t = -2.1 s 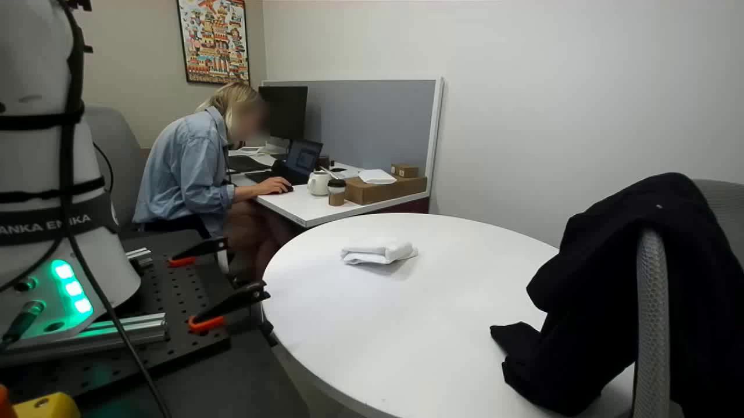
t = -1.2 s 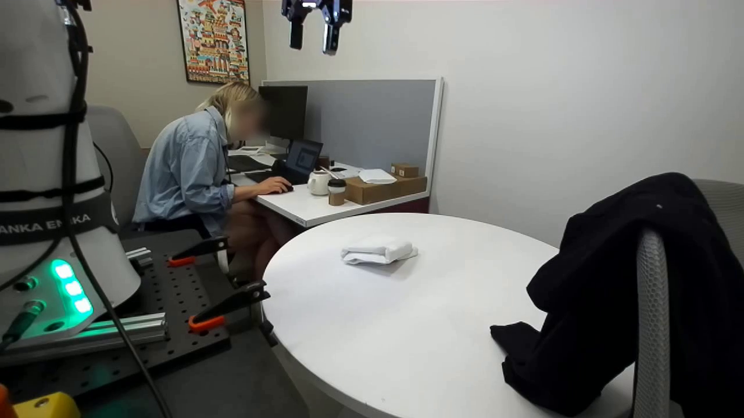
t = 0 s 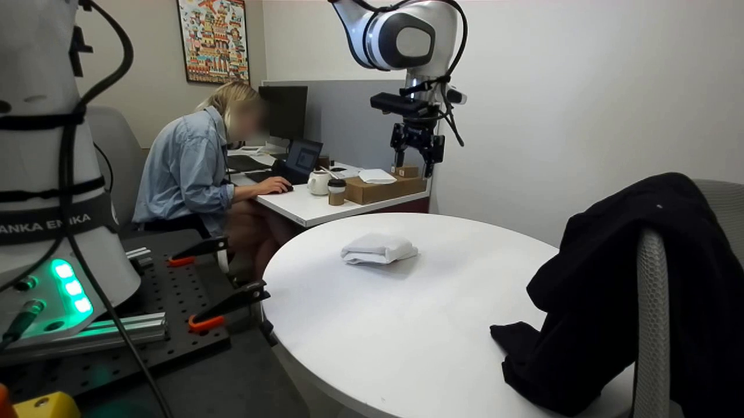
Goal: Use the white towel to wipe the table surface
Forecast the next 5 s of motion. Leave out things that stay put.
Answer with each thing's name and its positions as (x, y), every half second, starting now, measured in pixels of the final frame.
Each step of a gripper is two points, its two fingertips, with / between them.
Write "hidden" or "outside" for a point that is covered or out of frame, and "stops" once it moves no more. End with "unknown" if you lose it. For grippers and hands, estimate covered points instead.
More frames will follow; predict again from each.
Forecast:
gripper: (425, 179)/(400, 169) (407, 218)/(384, 204) (405, 226)/(380, 215) (386, 232)/(361, 222) (401, 239)/(376, 228) (406, 232)/(382, 224) (404, 247)/(380, 240) (397, 258)/(378, 252) (392, 256)/(386, 254) (390, 254)/(385, 253) (394, 249)/(376, 242)

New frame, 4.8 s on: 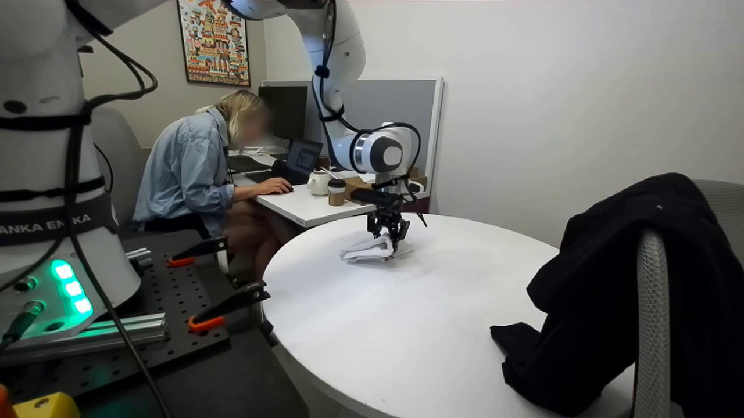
white towel: (375, 248) (375, 247) (373, 245) (371, 244) (373, 247) (391, 253) (410, 259) (424, 265) (419, 271) (388, 259) (358, 247)
gripper: (392, 252)/(379, 248) (390, 243)/(367, 235) (379, 238)/(356, 229) (374, 229)/(354, 223) (367, 242)/(361, 240) (368, 252)/(368, 252) (390, 252)/(390, 252) (425, 269)/(424, 269) (410, 277)/(410, 277) (353, 271)/(353, 271) (329, 252)/(329, 252)

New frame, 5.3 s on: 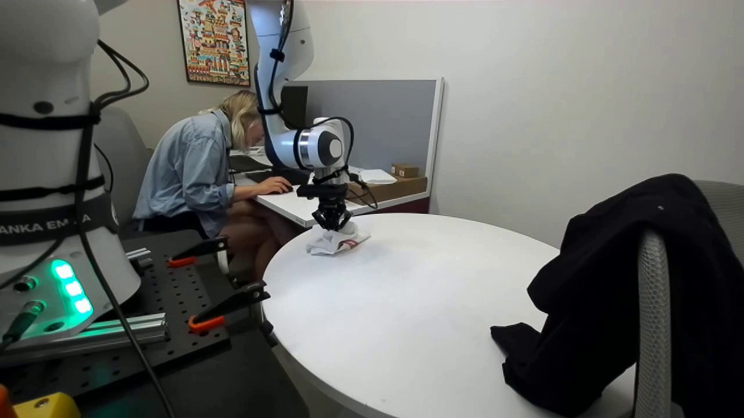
white towel: (337, 239) (379, 242) (417, 259) (437, 275) (411, 282) (373, 277) (346, 263) (345, 251) (371, 241) (405, 256) (424, 269)
gripper: (334, 241)/(334, 241) (374, 240)/(374, 240) (426, 251)/(425, 251) (445, 284)/(444, 283) (418, 292)/(418, 292) (372, 289)/(371, 289) (351, 275)/(351, 274) (341, 249)/(341, 249) (384, 240)/(384, 240) (423, 258)/(422, 258) (444, 287)/(444, 287)

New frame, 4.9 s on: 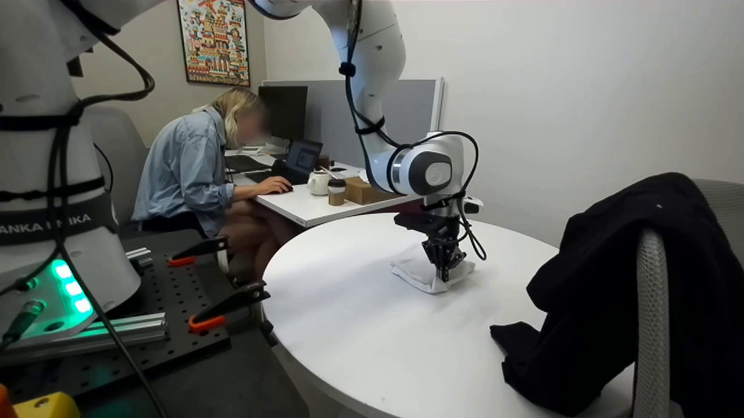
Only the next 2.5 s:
white towel: (431, 271) (403, 263) (376, 256) (356, 250) stops
gripper: (442, 281)/(442, 281) (419, 290)/(418, 290) (376, 268)/(376, 268) (379, 266)/(366, 261) (356, 249)/(335, 236) (327, 225)/(309, 212)

